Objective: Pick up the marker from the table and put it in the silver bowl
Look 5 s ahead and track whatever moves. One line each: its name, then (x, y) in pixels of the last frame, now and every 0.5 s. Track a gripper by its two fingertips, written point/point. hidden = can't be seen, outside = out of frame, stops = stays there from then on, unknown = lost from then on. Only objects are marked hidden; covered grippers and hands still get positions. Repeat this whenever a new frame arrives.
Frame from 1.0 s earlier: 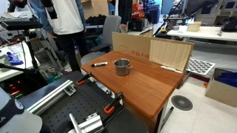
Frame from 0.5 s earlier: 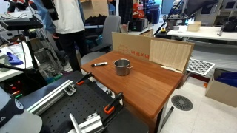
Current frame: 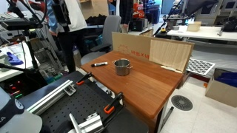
black and white marker: (99, 64) (99, 64) (99, 64) (99, 64) (99, 64) (99, 64) (99, 63) (99, 57) (101, 49) (107, 45) (115, 46)
gripper: (68, 31)/(69, 25) (81, 42)/(84, 35) (90, 53)/(93, 46) (97, 59)/(100, 54) (101, 65)/(104, 61) (104, 67)/(106, 64) (105, 66)/(106, 65) (105, 61)/(105, 61) (107, 51)/(107, 51) (115, 46)/(115, 46) (125, 49)/(125, 49)

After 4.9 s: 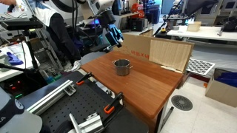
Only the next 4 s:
black and white marker: (114, 45) (118, 48) (123, 51) (123, 53) (124, 55) (124, 59) (125, 63) (124, 65) (123, 65)
gripper: (122, 48)/(122, 48) (130, 50)/(130, 50) (131, 55)/(131, 54) (133, 56)/(133, 56) (132, 57)/(132, 57) (132, 61)/(132, 61) (130, 62)/(131, 62) (127, 60)/(133, 59) (123, 52)/(132, 50)

